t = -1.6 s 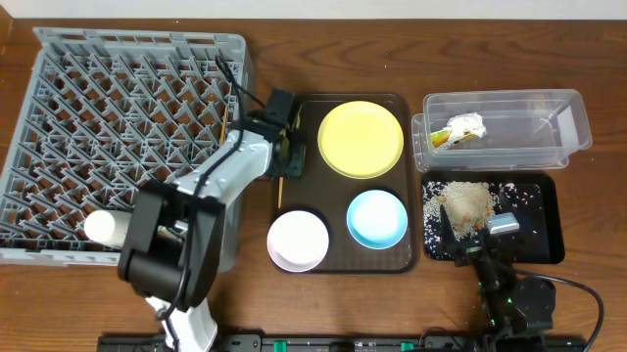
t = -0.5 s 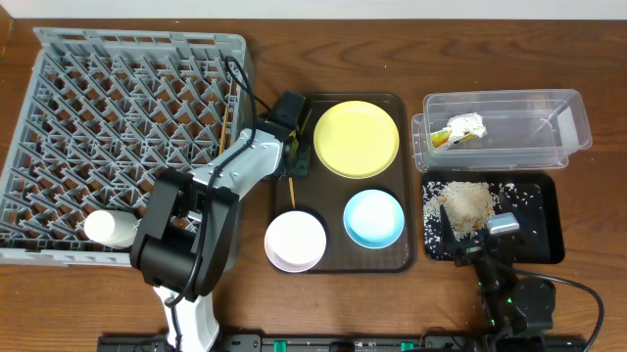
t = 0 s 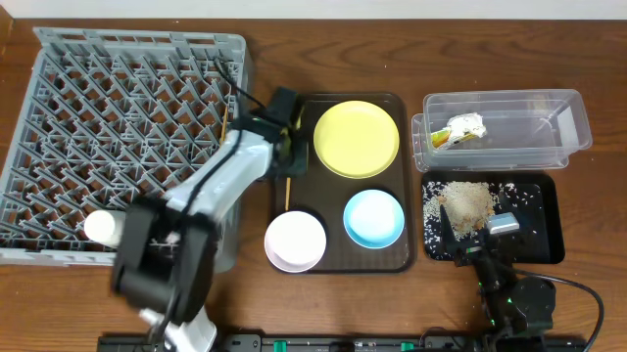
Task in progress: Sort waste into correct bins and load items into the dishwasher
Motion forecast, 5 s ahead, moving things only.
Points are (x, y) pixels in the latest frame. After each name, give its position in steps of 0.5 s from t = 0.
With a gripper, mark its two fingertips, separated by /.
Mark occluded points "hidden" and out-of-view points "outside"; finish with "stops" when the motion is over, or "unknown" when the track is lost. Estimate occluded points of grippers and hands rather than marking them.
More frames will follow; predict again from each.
wooden chopstick: (290, 159) (251, 158) (220, 154) stops
light blue bowl: (373, 219) (373, 219) (373, 219) (373, 219) (373, 219) (379, 216) (346, 198) (244, 161) (183, 138) stops
robot's left gripper: (290, 165)/(292, 165) (222, 144)/(225, 144) (218, 153)/(243, 154) (306, 162)/(331, 168) (337, 208)/(360, 211) (361, 218)/(370, 219) (372, 213)/(373, 213) (240, 144)/(242, 144) (122, 156)/(124, 155) (154, 144)/(156, 144) (163, 132)/(165, 132)

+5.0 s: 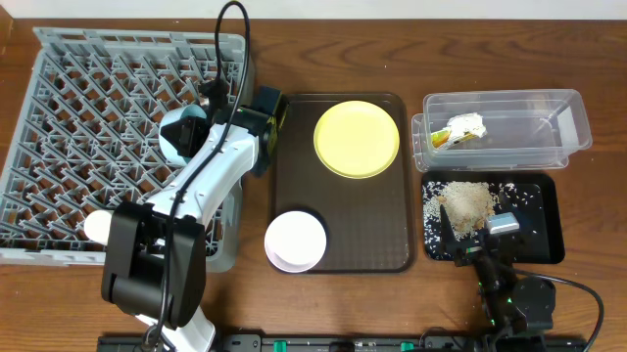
light blue bowl: (185, 135) (185, 135) (190, 139) (206, 158) stops
pale pink bowl: (295, 241) (295, 241) (295, 241) (295, 241) (295, 241) (299, 240) (330, 236) (354, 224) (285, 168) (207, 136) (161, 136)
robot's left gripper: (163, 132)/(165, 132) (155, 132)/(156, 133) (178, 141)/(186, 144) (215, 169)/(242, 171) (260, 214)/(287, 211) (265, 242)/(283, 240) (319, 228)/(335, 227) (341, 233)/(343, 233) (294, 167)/(295, 166) (125, 153)/(127, 152) (118, 150)/(120, 149)

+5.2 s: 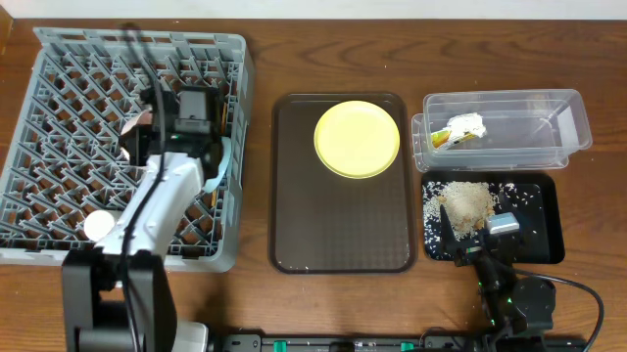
pale pink bowl: (143, 136) (138, 136) (157, 154) (174, 155) stops
yellow plate: (357, 139) (357, 139) (357, 139) (357, 139) (357, 139) (357, 139) (360, 140) (360, 142) (264, 143) (168, 145) (99, 149)
robot's left gripper: (122, 141)/(124, 141) (116, 130)/(118, 131) (139, 134)/(151, 139) (238, 130)/(266, 132) (310, 139)/(340, 136) (317, 163)/(337, 155) (337, 167)/(338, 166) (321, 153)/(322, 152) (207, 123)/(208, 122) (65, 172)/(66, 171) (50, 165)/(52, 164)

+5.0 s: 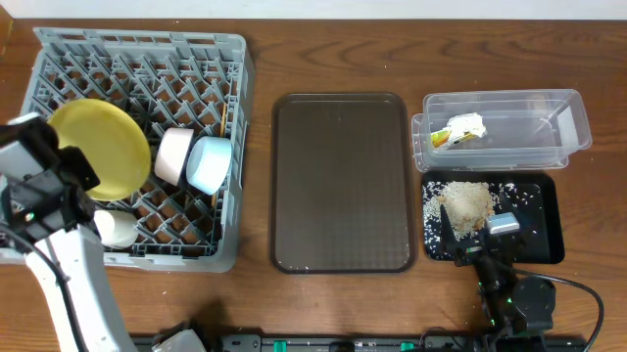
yellow plate: (99, 149) (114, 142) (111, 138) (105, 137) (98, 132) (98, 131) (96, 131) (93, 132) (89, 151) (88, 164) (86, 164)
robot's left gripper: (50, 165)/(52, 164) (48, 151)/(51, 151) (76, 165)/(99, 157) (131, 151)/(154, 150) (137, 168)/(153, 169) (128, 166)/(146, 167) (119, 152)/(147, 156) (131, 152)/(143, 155) (138, 159)/(140, 160) (138, 137)/(154, 139) (129, 161)/(148, 163)

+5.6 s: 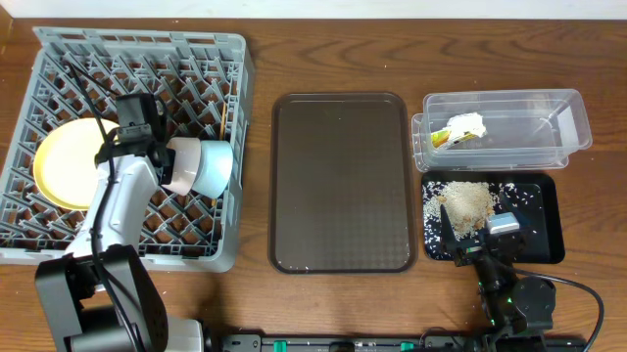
yellow plate: (80, 163) (120, 142) (165, 137) (155, 137) (146, 138) (145, 142) (145, 147) stops
robot's left gripper: (137, 165)/(139, 165) (165, 136)/(167, 137) (195, 126)/(197, 126) (153, 124)/(154, 124) (145, 123)/(147, 123) (154, 133)/(155, 133) (129, 125)/(155, 123) (120, 129)/(157, 127) (126, 144)/(177, 152) (187, 133)/(243, 147) (173, 145)/(232, 153)

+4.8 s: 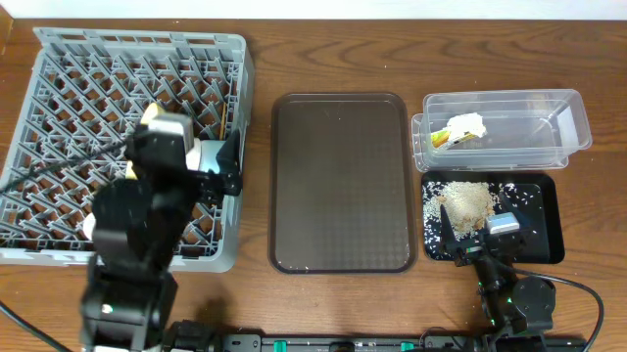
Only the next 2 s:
robot's left gripper: (173, 123)/(234, 132) (169, 181)/(224, 184) (171, 198)/(223, 198) stops

